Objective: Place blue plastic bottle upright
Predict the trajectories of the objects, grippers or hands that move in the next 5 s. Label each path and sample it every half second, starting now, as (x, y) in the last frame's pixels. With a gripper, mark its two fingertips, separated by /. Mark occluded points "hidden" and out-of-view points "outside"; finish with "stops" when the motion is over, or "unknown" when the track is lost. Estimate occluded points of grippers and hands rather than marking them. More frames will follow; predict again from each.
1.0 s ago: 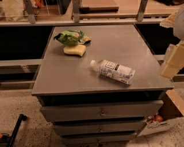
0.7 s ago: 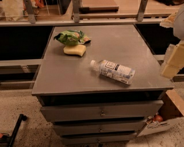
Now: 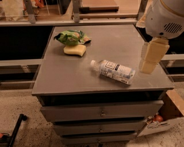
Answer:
clear plastic bottle with blue and white label: (114, 71) (114, 71) (114, 71) (114, 71) (114, 71) (113, 73) (112, 73) (115, 66) (121, 57) (122, 49) (122, 44)
robot gripper with tan fingers: (144, 76)/(141, 65) (124, 75)/(123, 62) (113, 76)/(115, 62) (106, 80)/(110, 63) (101, 84)/(106, 65) (100, 82)/(104, 68) (99, 81)/(103, 69) (102, 74)/(106, 62) (107, 65)/(110, 53) (108, 54)/(112, 43) (109, 47)/(113, 36)

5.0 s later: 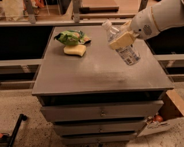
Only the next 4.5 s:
clear plastic bottle with blue and white label: (122, 44) (119, 43) (118, 44) (116, 48) (114, 53) (112, 58) (112, 59) (113, 59) (112, 61) (111, 58)
robot gripper with tan fingers: (109, 47)/(113, 36) (109, 44)/(112, 34) (109, 43)/(111, 34) (107, 48)/(109, 39) (105, 54)/(108, 44) (104, 58)/(107, 48) (105, 59)/(107, 49) (106, 63)/(110, 48) (112, 72)/(116, 44) (113, 71)/(118, 42)

